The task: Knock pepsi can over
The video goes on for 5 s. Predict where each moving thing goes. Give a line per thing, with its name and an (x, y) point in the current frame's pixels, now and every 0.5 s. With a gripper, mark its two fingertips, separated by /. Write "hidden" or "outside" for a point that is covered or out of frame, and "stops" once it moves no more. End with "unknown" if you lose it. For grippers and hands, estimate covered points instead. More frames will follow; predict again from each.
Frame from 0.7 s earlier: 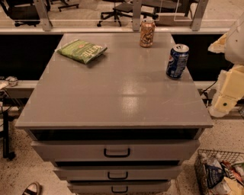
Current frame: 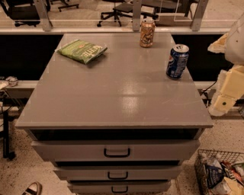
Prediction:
blue pepsi can: (177, 62) (177, 62) (177, 62) (177, 62) (177, 62) (175, 62) (166, 63) (143, 75) stops
robot gripper: (215, 113)/(209, 49) (209, 101)/(212, 45) (202, 90)/(214, 41) (190, 82)/(204, 40) (178, 81)/(194, 44) (165, 81)/(183, 46) (152, 77)/(171, 43) (133, 70)/(156, 38) (151, 70)/(173, 37) (176, 70)/(196, 34) (194, 67)/(210, 27)

